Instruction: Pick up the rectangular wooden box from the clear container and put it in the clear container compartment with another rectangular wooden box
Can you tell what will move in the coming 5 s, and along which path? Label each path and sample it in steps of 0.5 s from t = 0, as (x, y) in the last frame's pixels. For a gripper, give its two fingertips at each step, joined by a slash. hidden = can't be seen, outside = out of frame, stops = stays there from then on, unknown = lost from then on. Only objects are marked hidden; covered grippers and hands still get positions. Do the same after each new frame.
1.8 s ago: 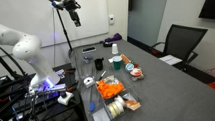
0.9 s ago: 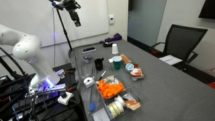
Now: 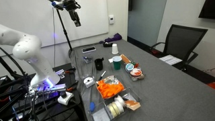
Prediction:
gripper: (78, 26)/(80, 26) (78, 26)/(80, 26) (84, 29)/(88, 26) (96, 33)/(101, 28) (103, 33)/(108, 28) (103, 33)/(108, 28) (106, 35)/(111, 30) (112, 42)/(117, 37) (117, 46)/(122, 42) (120, 49)/(126, 45) (121, 51)/(127, 47)

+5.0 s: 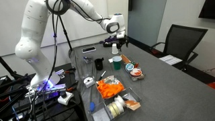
long rectangular wooden box: (125, 59) (125, 59) (125, 59) (126, 59) (126, 59) (128, 59) (129, 59) stops
gripper: (121, 51)/(127, 47) (121, 51)/(127, 47) (120, 55)/(126, 52) (120, 57)/(126, 54) (122, 58)/(126, 56) (124, 57)/(126, 56) (125, 58)/(127, 57) (124, 59)/(128, 56) (124, 58)/(129, 55) (125, 56)/(131, 53) (127, 57)/(133, 54)

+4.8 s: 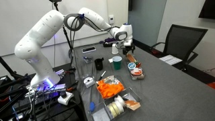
long rectangular wooden box: (131, 58) (131, 58) (132, 58) (132, 57) (132, 53) (132, 50) (131, 52) (128, 60) (126, 64) (121, 70) (119, 75)
gripper: (126, 57)/(132, 54) (128, 58)/(133, 55) (129, 58)/(132, 56) (129, 57)/(132, 55) (127, 53)/(131, 51) (127, 48)/(131, 47) (127, 49)/(130, 48) (123, 60)/(126, 58) (122, 61)/(126, 59) (116, 68)/(120, 66) (113, 74)/(117, 72)

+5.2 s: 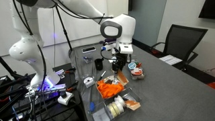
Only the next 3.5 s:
long rectangular wooden box: (121, 76) (124, 80) (126, 86) (127, 90) stops
gripper: (116, 75)/(120, 72) (120, 78)/(124, 74) (121, 84)/(125, 80) (122, 88)/(126, 84) (124, 90)/(128, 86) (124, 90)/(129, 85) (124, 89)/(130, 83) (124, 84)/(129, 78)

